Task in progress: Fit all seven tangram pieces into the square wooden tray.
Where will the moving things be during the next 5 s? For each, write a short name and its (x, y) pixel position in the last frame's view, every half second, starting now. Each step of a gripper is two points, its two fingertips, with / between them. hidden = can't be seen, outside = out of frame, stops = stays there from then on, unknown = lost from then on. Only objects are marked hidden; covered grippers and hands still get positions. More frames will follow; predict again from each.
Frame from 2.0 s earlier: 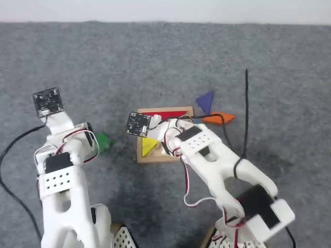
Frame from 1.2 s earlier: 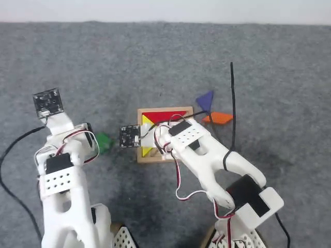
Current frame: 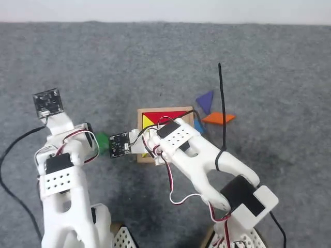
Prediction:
left gripper: (79, 150)/(87, 147) (79, 150)/(87, 147) (79, 150)/(87, 148) (79, 150)/(87, 148) (79, 150)/(87, 148) (79, 150)/(87, 148) (80, 150)/(88, 148) (83, 150)/(96, 147) (89, 147)/(109, 144) (93, 144)/(116, 145) (95, 144)/(118, 151)
right gripper: (156, 152)/(154, 145) (157, 148)/(156, 140) (158, 145)/(158, 137) (163, 140)/(164, 133) (164, 140)/(165, 133) (158, 145)/(159, 138) (161, 145)/(163, 138) (175, 145)/(178, 139) (178, 150)/(182, 144) stops

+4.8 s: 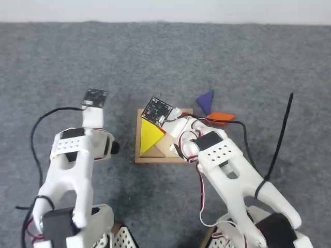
green square piece: hidden hidden hidden hidden (103, 143) (103, 144) (103, 147) (105, 149) (106, 151) (108, 154) (108, 156)
left gripper: (94, 144)/(117, 149) (96, 144)/(119, 154) (93, 141)/(113, 152) (92, 141)/(109, 156) (92, 140)/(107, 156) (94, 139)/(108, 152) (95, 141)/(108, 152) (96, 143)/(108, 153) (96, 144)/(108, 154) (99, 147)/(109, 157) (100, 148)/(111, 157)

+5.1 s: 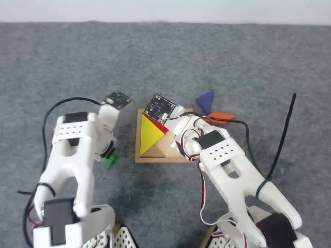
green square piece: (108, 156) (107, 157) (109, 157) (111, 154) (113, 151) (132, 147) (162, 143) (166, 147) stops
left gripper: (99, 148)/(111, 156) (99, 151)/(114, 161) (103, 152)/(118, 162) (106, 149)/(121, 158) (109, 146)/(123, 154) (128, 143)/(141, 151) (157, 138)/(170, 148) (160, 141)/(174, 151) (161, 143)/(175, 154) (149, 137)/(164, 145) (106, 135)/(125, 136)
right gripper: (179, 149)/(184, 143) (179, 149)/(184, 143) (180, 148)/(184, 142) (184, 145)/(189, 140) (188, 143)/(193, 137) (198, 140)/(203, 136) (211, 138)/(217, 135) (210, 138)/(216, 135) (209, 138)/(216, 135) (214, 137)/(220, 135) (208, 139)/(215, 136)

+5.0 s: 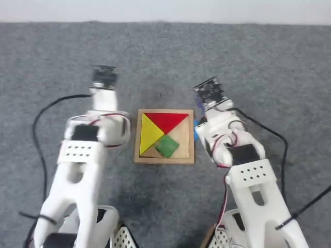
left gripper: (106, 135)/(125, 136) (78, 136)/(94, 130) stops
right gripper: (208, 139)/(215, 136) (166, 151)/(170, 145) (162, 148)/(167, 142) (175, 141)/(180, 135) (214, 132)/(221, 129) (239, 127)/(246, 126) (208, 136)/(214, 132) (177, 144)/(182, 138) (181, 142)/(186, 137) (229, 122)/(236, 120) (246, 115)/(253, 115)

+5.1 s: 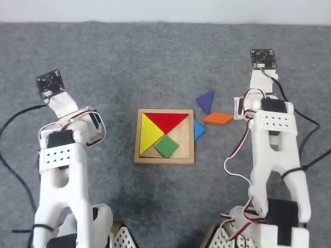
right gripper: (249, 114)/(256, 114) (208, 128)/(214, 125) (173, 144)/(177, 138) (165, 151)/(169, 144) (166, 150)/(169, 144) (170, 146)/(174, 140) (179, 139)/(184, 133) (195, 126)/(202, 121) (196, 109)/(209, 106) (195, 103)/(211, 101) (195, 100)/(213, 100)

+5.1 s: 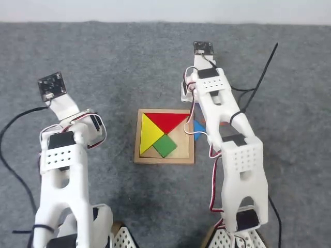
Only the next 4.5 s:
right gripper: (194, 99)/(213, 99) (195, 98)/(213, 98) (199, 99)/(213, 98) (200, 101)/(212, 97) (201, 105)/(210, 98) (200, 113)/(207, 104) (189, 132)/(190, 122) (180, 146)/(177, 136) stops

